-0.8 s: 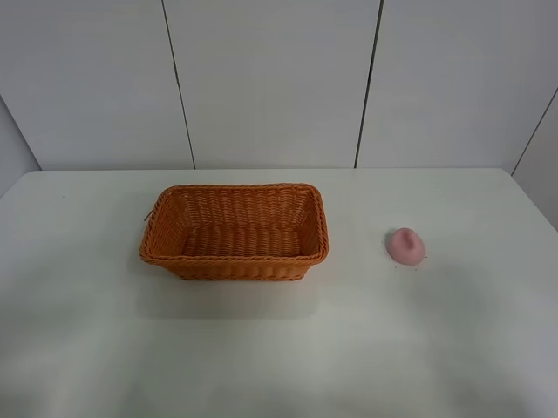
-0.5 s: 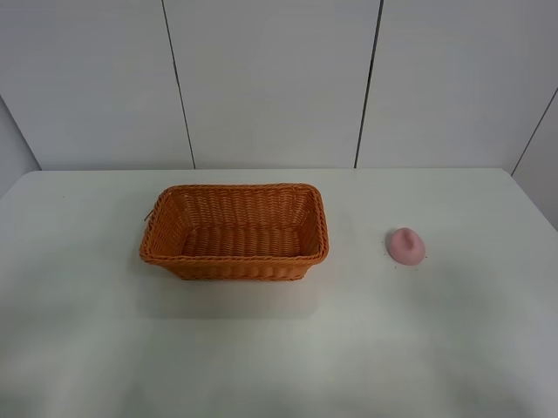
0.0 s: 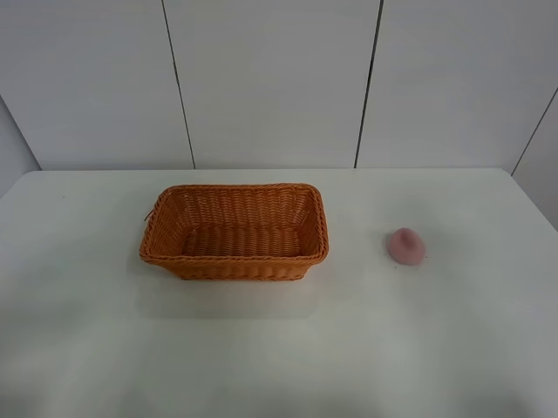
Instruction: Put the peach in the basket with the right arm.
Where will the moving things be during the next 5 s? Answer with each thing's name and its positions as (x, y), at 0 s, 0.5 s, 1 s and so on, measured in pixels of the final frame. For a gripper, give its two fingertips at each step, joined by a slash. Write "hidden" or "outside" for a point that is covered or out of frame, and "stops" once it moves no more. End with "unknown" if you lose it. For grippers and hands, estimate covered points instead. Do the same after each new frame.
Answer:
pink peach: (406, 246) (406, 246) (406, 246) (406, 246) (407, 246) (419, 190) (413, 144) (315, 158) (256, 205) (242, 236) (242, 243)
black robot gripper: outside (463, 207)/(532, 199) (411, 230)/(466, 223) (385, 240)/(434, 235) (386, 252)/(426, 247) (407, 195)/(436, 186) (409, 148)/(428, 135) (311, 161)/(328, 147) (251, 210)/(266, 197) (230, 222)/(265, 202) (240, 177)/(290, 157)

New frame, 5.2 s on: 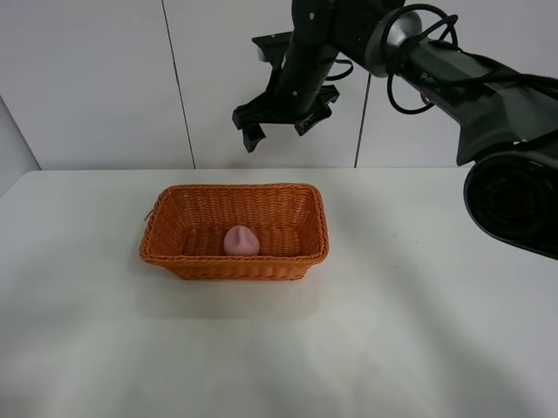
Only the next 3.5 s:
black robot gripper: (249, 152)/(301, 135) (366, 126)/(417, 118) (417, 133)/(471, 128) (449, 168)/(502, 162) (527, 290)/(547, 286) outside outside outside

